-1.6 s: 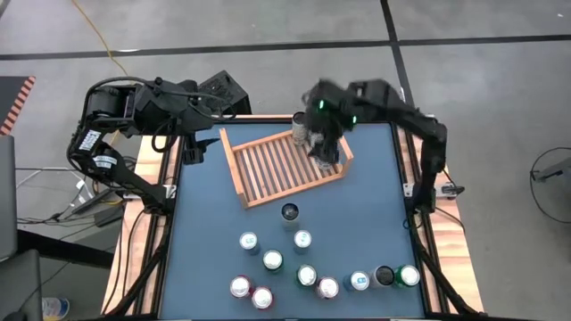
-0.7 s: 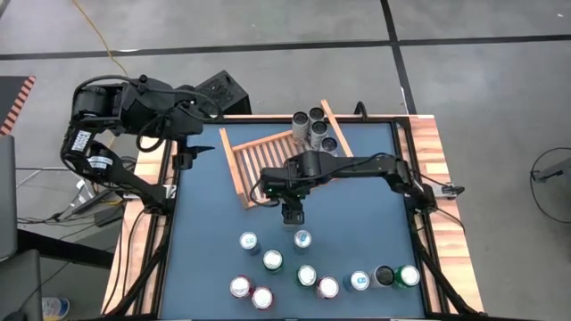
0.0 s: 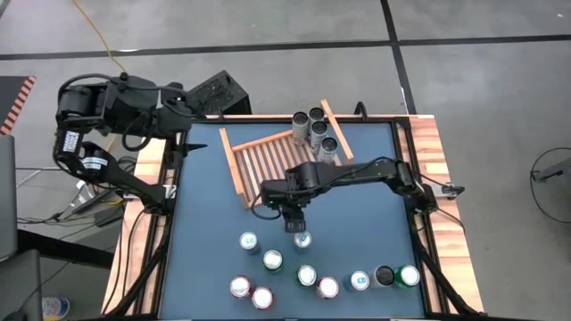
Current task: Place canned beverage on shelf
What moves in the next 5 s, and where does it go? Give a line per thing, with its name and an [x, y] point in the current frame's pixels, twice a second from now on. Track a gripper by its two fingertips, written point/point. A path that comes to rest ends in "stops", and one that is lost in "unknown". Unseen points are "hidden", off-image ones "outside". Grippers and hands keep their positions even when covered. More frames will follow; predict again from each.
tall silver can with black top: hidden hidden hidden hidden [294, 177] [299, 158] [302, 146] stops
robot's left gripper: [207, 119]/[208, 145] [207, 118]/[208, 145] [207, 118]/[208, 145] [207, 118]/[208, 145] [206, 116]/[208, 142] [203, 108]/[207, 134] [201, 106]/[207, 132] stops
robot's right gripper: [290, 216]/[290, 200] [288, 217]/[288, 201] [289, 214]/[288, 206] [291, 211]/[290, 204] [298, 171]/[297, 163] [304, 135]/[302, 128] [301, 141]/[299, 135] [303, 144]/[301, 138] [304, 141]/[302, 136] [307, 140]/[304, 134] [308, 138]/[306, 133]

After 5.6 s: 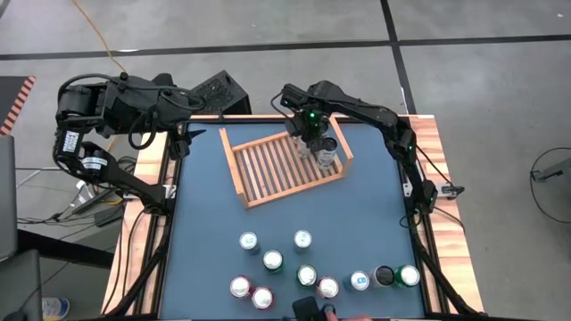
robot's left gripper: [200, 104]/[207, 130] [200, 104]/[206, 130] [200, 104]/[206, 130] [200, 104]/[206, 130] [200, 104]/[207, 130] [208, 117]/[211, 143] [215, 131]/[214, 156] [219, 131]/[217, 157] [223, 127]/[222, 153] [222, 123]/[223, 149] [224, 123]/[224, 149]
robot's right gripper: [310, 137]/[307, 130] [311, 140]/[307, 128] [312, 136]/[309, 124] [313, 135]/[312, 123] [295, 148]/[293, 141] [312, 211]/[311, 205] [345, 274]/[349, 264] [379, 293]/[392, 287] [395, 274]/[408, 269] [391, 268]/[403, 262] [381, 265]/[392, 257]

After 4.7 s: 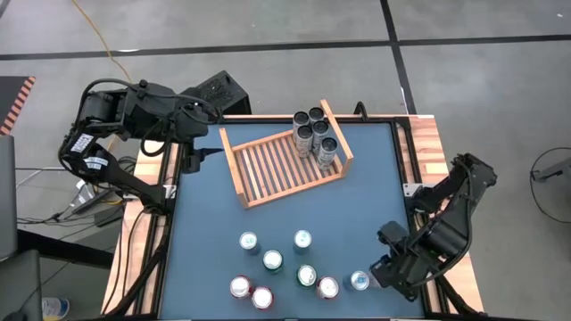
tall silver can with black top: [381, 277] [381, 277] hidden hidden hidden hidden hidden hidden [355, 219] [327, 175] [310, 159]
robot's right gripper: [387, 267]/[397, 260] [384, 267]/[395, 260] [386, 277]/[405, 268] [378, 285]/[397, 275] [380, 281]/[399, 271] [379, 283]/[396, 273] [379, 279]/[391, 272] [385, 266]/[394, 260] [369, 216]/[374, 207] [338, 167]/[338, 157] [314, 152]/[310, 143]

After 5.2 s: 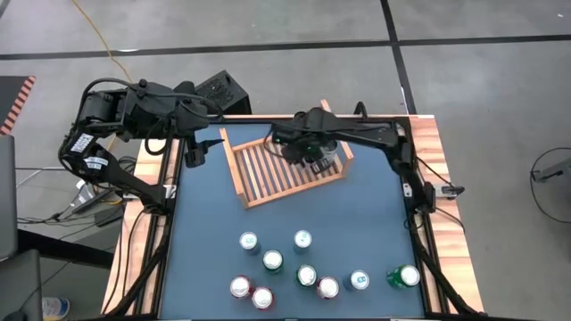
robot's left gripper: [221, 113]/[225, 139] [221, 113]/[225, 139] [220, 111]/[225, 137] [220, 105]/[227, 131] [220, 105]/[227, 131] [220, 105]/[226, 132] [220, 105]/[226, 132] [220, 106]/[226, 132] [220, 106]/[226, 132] [233, 116]/[238, 141] [282, 136]/[286, 157]
robot's right gripper: [311, 154]/[306, 145] [312, 151]/[307, 143] [314, 155]/[309, 147] [318, 152]/[313, 144] [318, 150]/[312, 142] [318, 152]/[311, 144] [318, 154]/[311, 145] [318, 154]/[310, 143] [319, 152]/[311, 140] [314, 140]/[309, 127] [338, 130]/[340, 114]

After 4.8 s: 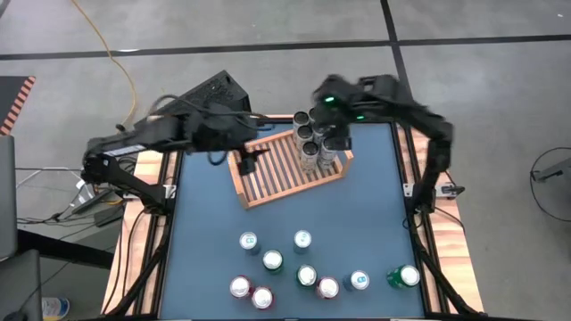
robot's left gripper: [264, 125]/[270, 148] [282, 146]/[288, 164] [297, 160]/[298, 164] [302, 166]/[302, 166] [305, 165]/[305, 165] [306, 164]/[306, 164] [296, 145]/[296, 145] [297, 136]/[297, 136] [300, 145]/[300, 145] [284, 145]/[284, 145] [259, 139]/[260, 144]
robot's right gripper: [327, 130]/[326, 114] [353, 132]/[355, 118] [354, 133]/[355, 125] [355, 135]/[356, 127] [355, 138]/[356, 130] [355, 140]/[356, 132] [355, 140]/[356, 132] [355, 141]/[356, 132] [355, 141]/[356, 132] [357, 189]/[357, 182] [373, 255]/[376, 238]

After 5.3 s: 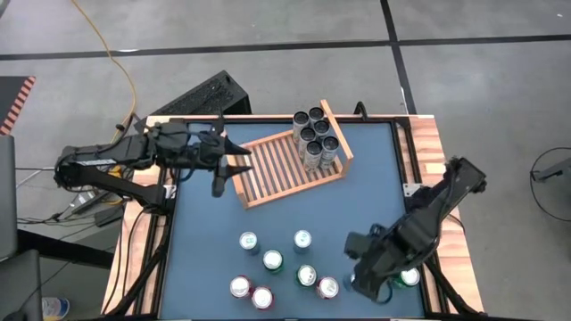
blue can with silver top: [302, 242] [302, 242] hidden hidden hidden hidden [298, 217] [288, 175] stops
robot's left gripper: [252, 152]/[253, 165] [244, 168]/[243, 183] [228, 173]/[227, 187] [226, 175]/[226, 189] [226, 174]/[226, 188] [226, 174]/[226, 188] [226, 174]/[226, 188] [234, 176]/[233, 191] [233, 167]/[233, 181] stops
robot's right gripper: [357, 280]/[363, 258] [328, 255]/[330, 234] [300, 242]/[303, 221] [297, 246]/[302, 226] [299, 243]/[302, 228] [300, 239]/[301, 232] [300, 215]/[299, 207] [289, 169]/[287, 162] [289, 174]/[286, 168] [291, 180]/[286, 169] [291, 175]/[285, 161]

